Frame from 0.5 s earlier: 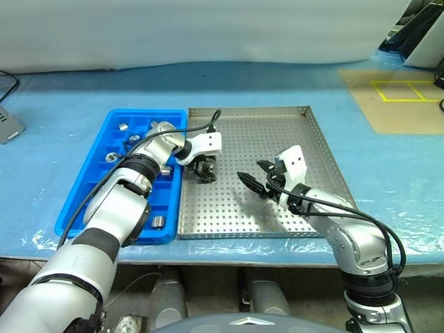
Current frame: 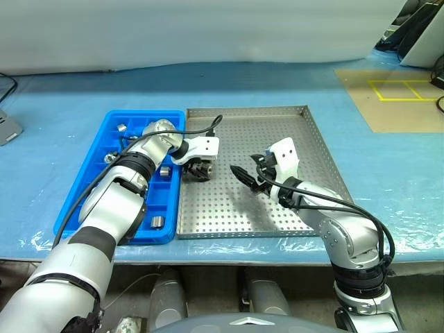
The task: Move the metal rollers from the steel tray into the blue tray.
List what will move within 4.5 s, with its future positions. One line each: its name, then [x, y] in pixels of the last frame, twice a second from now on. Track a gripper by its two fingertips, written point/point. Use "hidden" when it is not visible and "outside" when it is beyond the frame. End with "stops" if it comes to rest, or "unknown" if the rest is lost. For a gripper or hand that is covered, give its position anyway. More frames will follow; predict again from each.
metal roller: [205, 168] [183, 161] [161, 155] [139, 154] [142, 154] [145, 158] [148, 161] hidden hidden hidden
left gripper: [207, 163]/[210, 178] [184, 156]/[190, 170] [161, 149]/[171, 162] [140, 147]/[151, 159] [142, 148]/[153, 158] [145, 148]/[160, 160] [148, 133]/[168, 147] [158, 121]/[178, 135] [174, 121]/[192, 135] [187, 124]/[205, 137]
right gripper: [250, 156]/[230, 166] [231, 149]/[216, 163] [213, 141]/[201, 160] [193, 137]/[185, 160] [189, 141]/[181, 163] [189, 141]/[180, 164] [197, 137]/[188, 157] [213, 132]/[202, 150] [230, 131]/[216, 147] [241, 133]/[227, 148]

